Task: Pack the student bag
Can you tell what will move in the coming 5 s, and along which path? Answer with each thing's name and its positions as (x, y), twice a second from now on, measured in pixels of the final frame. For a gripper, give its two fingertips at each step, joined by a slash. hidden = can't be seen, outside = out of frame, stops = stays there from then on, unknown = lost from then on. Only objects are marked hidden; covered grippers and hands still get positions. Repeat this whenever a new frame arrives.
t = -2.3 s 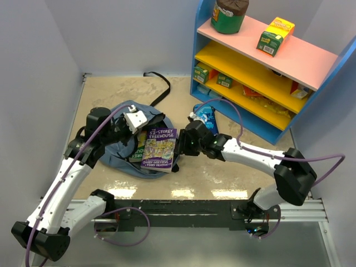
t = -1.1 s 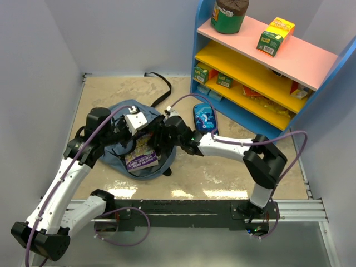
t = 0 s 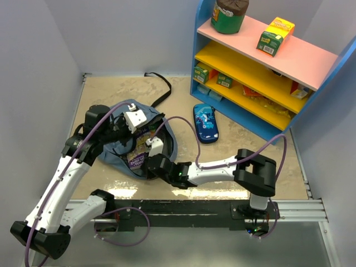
purple Treehouse book: (140, 148) hidden (136, 136) (136, 136) (136, 136) (136, 136) (136, 136) (135, 137) (135, 137) (132, 138) (130, 140)
green book: hidden hidden (137, 144) (137, 144) (137, 144) (137, 144) (137, 144) (136, 145) (135, 145) (132, 146) (130, 147)
blue pencil case: (206, 123) (206, 123) (206, 123) (207, 123) (207, 122) (194, 126) (185, 130) (180, 131) (179, 130) (177, 131) (173, 133)
robot's right gripper: (142, 166)/(142, 166) (137, 155)/(137, 155) (167, 127)/(186, 127) (201, 127)/(219, 129) (202, 123)/(220, 125) (189, 128)/(206, 128) (181, 131)/(198, 131) (176, 135)/(192, 134) (177, 138)/(191, 136) (173, 136)/(185, 133) (171, 145)/(180, 143)

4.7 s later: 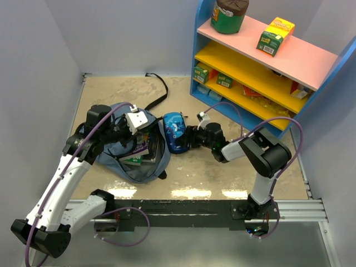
blue backpack: (127, 142) (126, 142) (126, 142) (125, 143) (126, 142) (128, 141) (133, 143) (134, 146) (134, 146) (132, 143) (134, 143)
green book: (130, 147) (130, 147) (130, 147) (130, 148) (130, 148) (130, 148) (136, 151) (137, 152) (137, 152) (139, 147) hidden
blue pencil case: (176, 132) (171, 133) (171, 132) (170, 130) (160, 141) (147, 155) (142, 146) (145, 149) (145, 149) hidden hidden
robot's left gripper: (142, 132)/(142, 132) (141, 132)/(142, 132) (141, 132)/(141, 132) (141, 132)/(141, 133) (138, 127)/(138, 127) (140, 131)/(140, 131) (141, 141)/(141, 141) (148, 151)/(148, 151) (150, 155)/(150, 156) (155, 148)/(155, 148) (150, 130)/(154, 152)
robot's right gripper: (175, 141)/(185, 139) (170, 143)/(179, 141) (167, 143)/(176, 143) (169, 138)/(172, 138) (166, 147)/(169, 146) (150, 160)/(153, 159) (141, 143)/(154, 143) (173, 136)/(185, 137) (169, 171)/(182, 169) (176, 142)/(176, 142) (178, 141)/(195, 140)

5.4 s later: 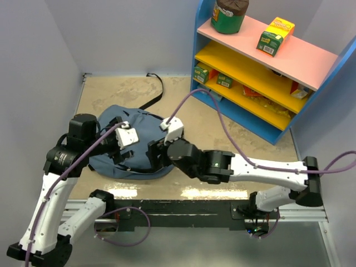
blue backpack: (135, 142) (133, 142) (133, 142) (132, 142) (132, 142) (132, 142) (132, 142) (133, 141) (134, 138) (136, 136) (140, 137)
robot's left gripper: (128, 129)/(135, 150) (95, 112)/(112, 125) (88, 124)/(103, 135) (91, 126)/(105, 139) (94, 128)/(107, 143) (94, 128)/(107, 143) (94, 128)/(107, 143) (94, 128)/(107, 143) (96, 128)/(108, 145) (126, 145)/(129, 167) (130, 146)/(132, 166)
robot's right gripper: (147, 151)/(165, 142) (133, 166)/(146, 151) (121, 171)/(129, 161) (122, 166)/(122, 166) (127, 164)/(128, 164) (130, 160)/(136, 156) (124, 164)/(135, 156) (126, 164)/(129, 162) (129, 160)/(129, 160) (140, 142)/(140, 142) (142, 144)/(142, 144)

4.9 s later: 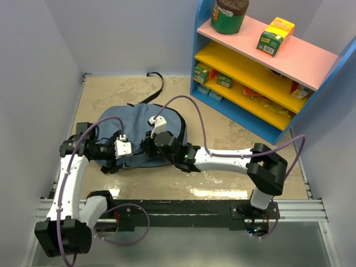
robot's left gripper: (129, 145)/(131, 166) (135, 152)/(136, 163) (134, 156)/(134, 158) (131, 157)/(130, 158) (124, 159)/(124, 161) (129, 143)/(130, 158) (144, 159)/(142, 173) (144, 161)/(144, 162) stops
robot's right gripper: (142, 143)/(142, 143) (142, 147)/(142, 147) (144, 150)/(144, 149) (164, 148)/(164, 148) (185, 137)/(185, 137) (178, 143)/(178, 143) (163, 134)/(164, 134) (168, 134)/(180, 131) (167, 148)/(179, 145) (156, 165)/(166, 161) (151, 156)/(160, 154)

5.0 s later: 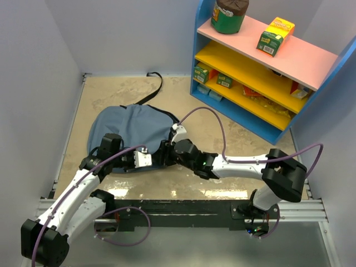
robot's left gripper: (143, 160)/(143, 160) (143, 160)/(143, 160) (143, 160)/(143, 160) (143, 160)/(143, 160) (144, 158)/(144, 158) (143, 161)/(143, 161) (146, 142)/(148, 158) (167, 138)/(171, 152) (169, 144)/(172, 157) (171, 151)/(171, 151) (171, 168)/(171, 168)
robot's right gripper: (151, 156)/(160, 154) (148, 154)/(156, 152) (150, 151)/(150, 151) (155, 147)/(155, 147) (163, 139)/(163, 139) (179, 127)/(179, 127) (177, 131)/(177, 131) (176, 131)/(176, 131) (174, 134)/(174, 134) (174, 135)/(174, 135) (178, 137)/(178, 137)

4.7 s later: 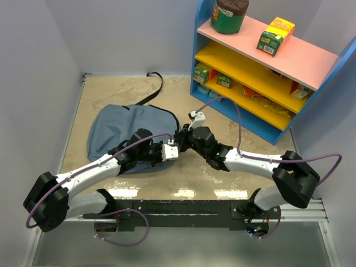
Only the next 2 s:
blue backpack: (133, 139) (137, 144) (141, 151) (147, 150) (153, 149)
robot's left gripper: (172, 157)/(172, 157) (167, 179)/(167, 179) (163, 192)/(163, 192) (172, 182)/(167, 188) (168, 117)/(171, 140)
robot's right gripper: (175, 135)/(175, 135) (183, 133)/(183, 133) (178, 124)/(178, 124) (174, 116)/(174, 116) (185, 113)/(198, 113)

